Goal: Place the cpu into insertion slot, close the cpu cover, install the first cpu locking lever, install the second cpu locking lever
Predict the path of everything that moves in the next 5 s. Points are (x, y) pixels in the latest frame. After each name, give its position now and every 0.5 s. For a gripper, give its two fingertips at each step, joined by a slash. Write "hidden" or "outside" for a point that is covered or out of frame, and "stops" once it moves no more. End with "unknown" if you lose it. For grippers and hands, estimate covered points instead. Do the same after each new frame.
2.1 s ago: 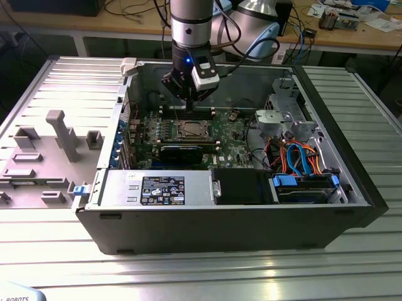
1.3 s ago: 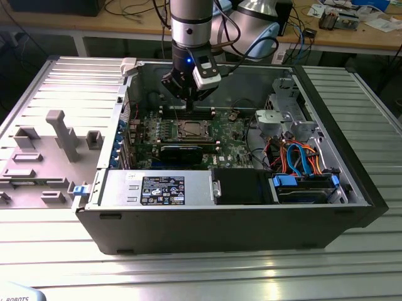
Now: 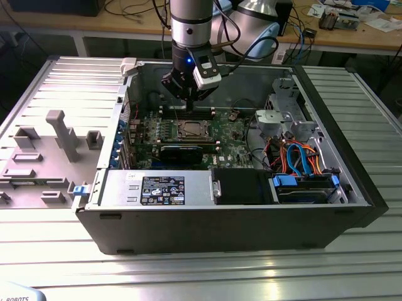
gripper: (190, 111)/(190, 111) (190, 111)/(190, 111) (188, 111)/(187, 111) (179, 111)/(179, 111) (174, 111)/(174, 111) (171, 112)/(171, 112) (169, 112)/(168, 112) (168, 111)/(168, 111) (168, 110)/(168, 110) stops

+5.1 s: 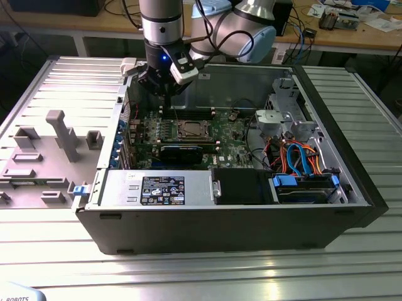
metal CPU locking lever: (175, 112) (176, 111) (177, 111) (178, 111) (178, 111) (179, 111) (184, 113) (189, 114) stops
gripper: (168, 107)/(168, 107) (169, 106)/(169, 106) (173, 107)/(173, 107) (175, 107)/(175, 107) (176, 107)/(176, 107) (176, 107)/(176, 107) (177, 107)/(177, 107) stops

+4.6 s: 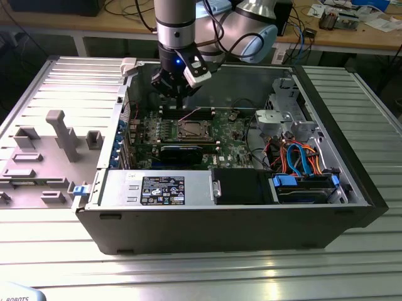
gripper: (180, 108)/(179, 108) (180, 108)/(180, 108) (180, 108)/(179, 108) (180, 108)/(180, 108) (183, 106)/(182, 106) (187, 108)/(187, 108) (188, 109)/(188, 109) (189, 111)/(189, 111) (190, 112)/(189, 112) stops

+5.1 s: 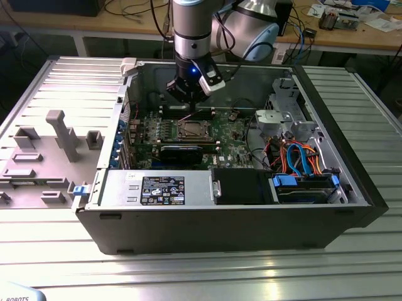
gripper: (193, 112)/(192, 112) (195, 113)/(194, 113) (197, 114)/(196, 114) (197, 115)/(197, 115) (197, 115)/(197, 115) (197, 115)/(197, 115) (197, 115)/(197, 115) (197, 116)/(197, 116) stops

